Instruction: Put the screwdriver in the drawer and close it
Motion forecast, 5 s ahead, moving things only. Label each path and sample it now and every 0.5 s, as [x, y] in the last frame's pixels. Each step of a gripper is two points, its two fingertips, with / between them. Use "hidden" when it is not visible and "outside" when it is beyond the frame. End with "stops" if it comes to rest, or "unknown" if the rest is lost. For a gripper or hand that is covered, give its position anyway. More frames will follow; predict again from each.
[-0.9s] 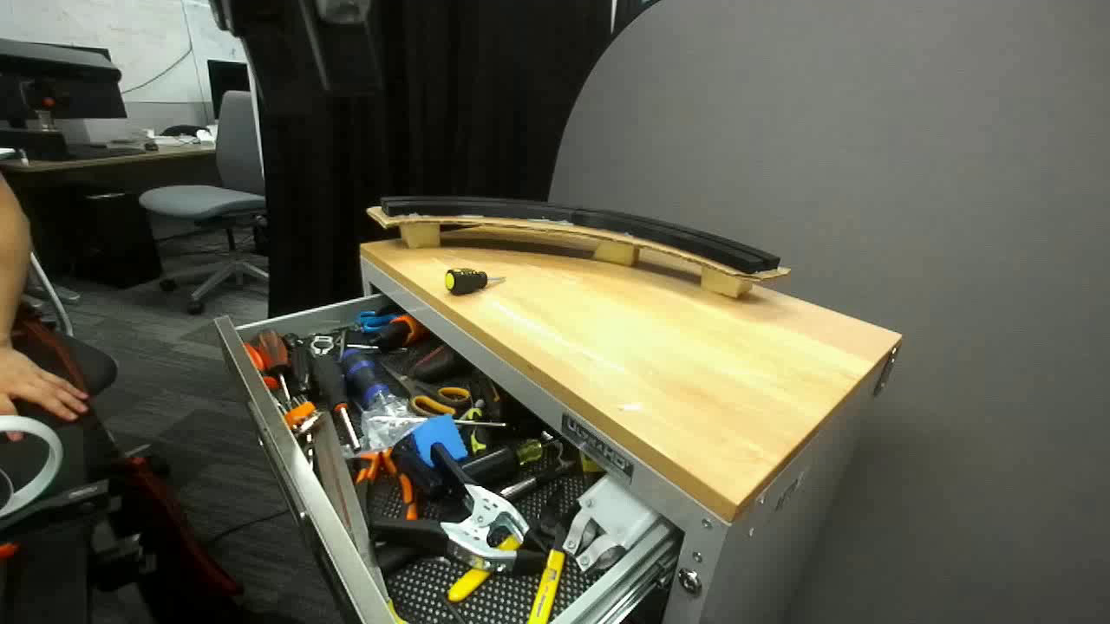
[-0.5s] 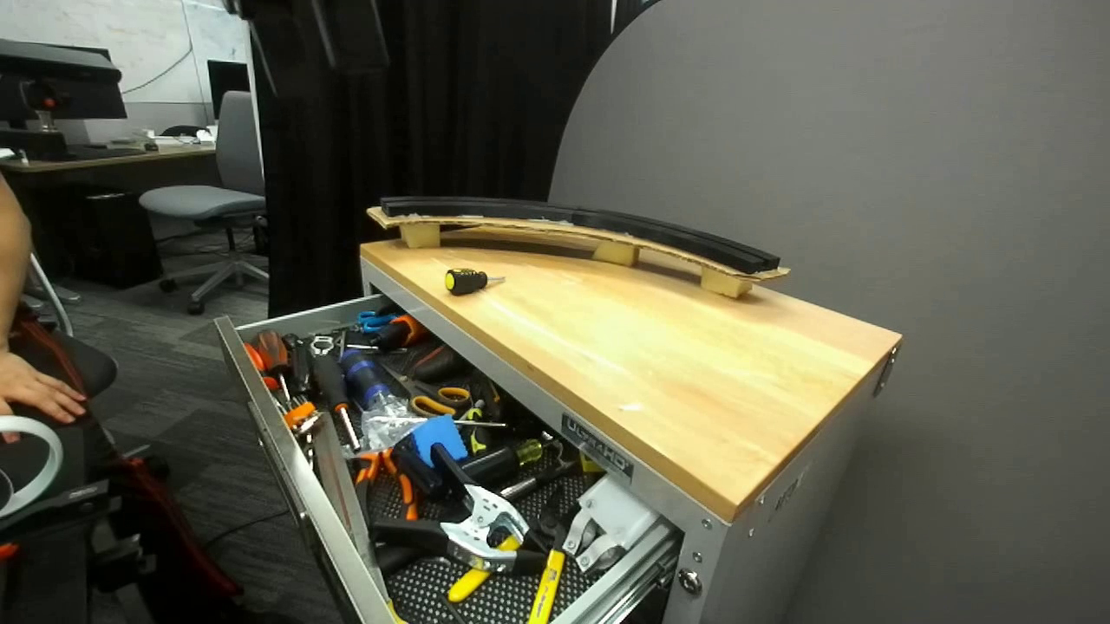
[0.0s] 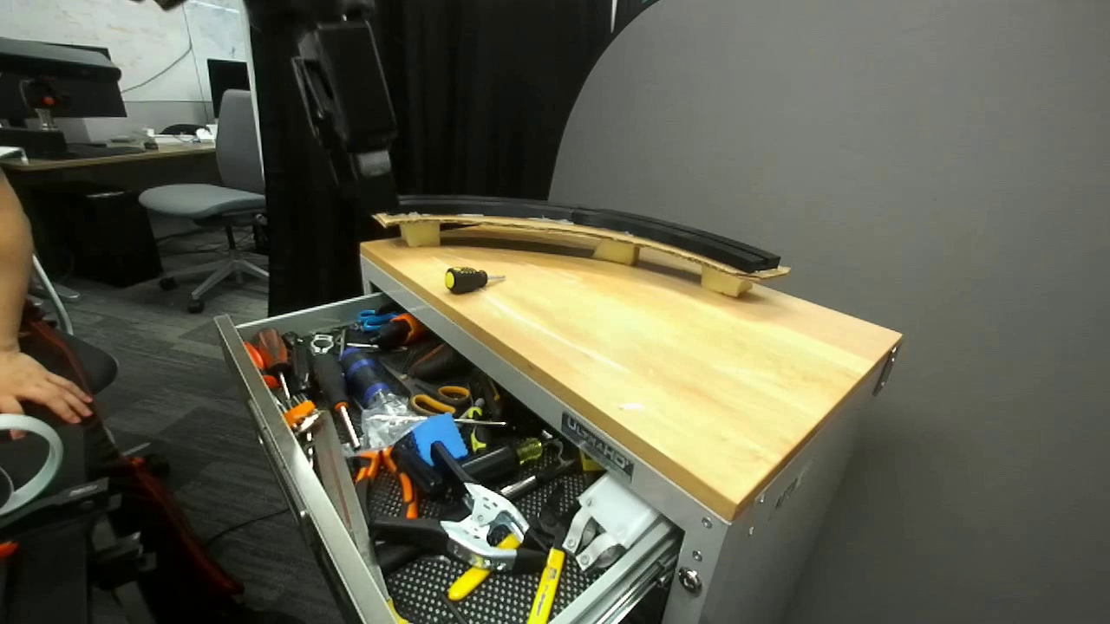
metal tool drawer: [441, 473] [441, 473] [441, 473] [441, 473] [441, 473] [441, 473] [441, 473] [441, 473] [445, 472] [453, 471] [469, 466]
gripper: [386, 210]/[359, 199] [433, 243]/[403, 224] [470, 253]/[442, 230] [470, 288]/[447, 260] [507, 276]/[489, 261] [468, 294]/[453, 275] [412, 336]/[397, 308] [411, 319]/[392, 298] [297, 413]/[278, 380] [254, 510]/[253, 475] [321, 470]/[322, 464]

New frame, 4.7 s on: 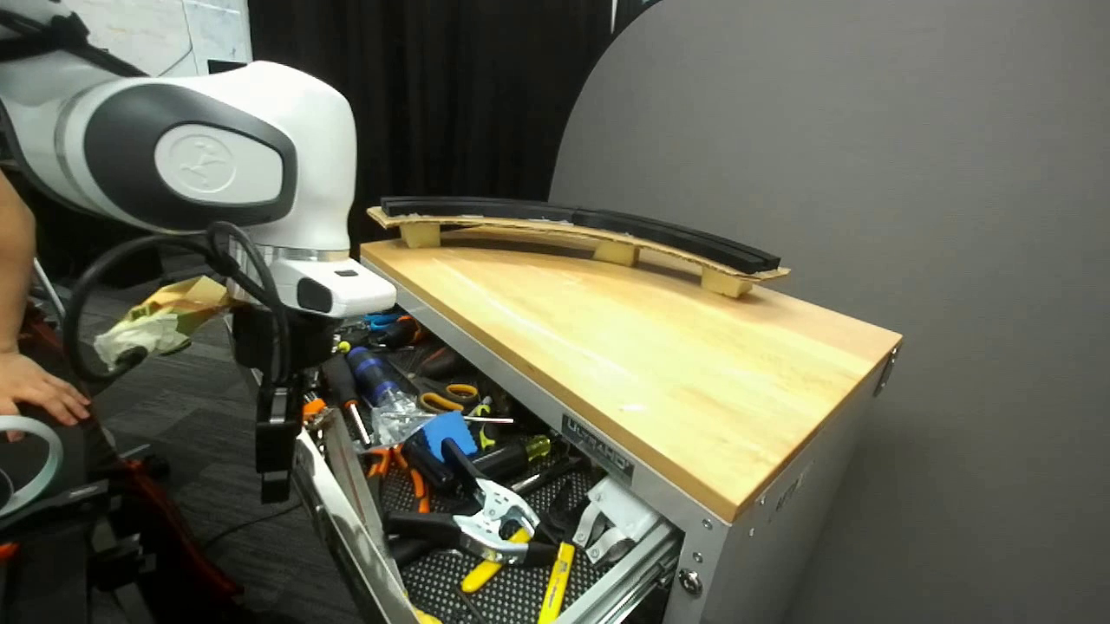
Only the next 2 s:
metal tool drawer: [456, 470] [480, 462] [505, 454] [527, 447] [527, 447]
gripper: [276, 501]/[279, 478] [365, 449]/[365, 448] [443, 413]/[443, 412] [465, 390]/[465, 390] [433, 410]/[420, 392]

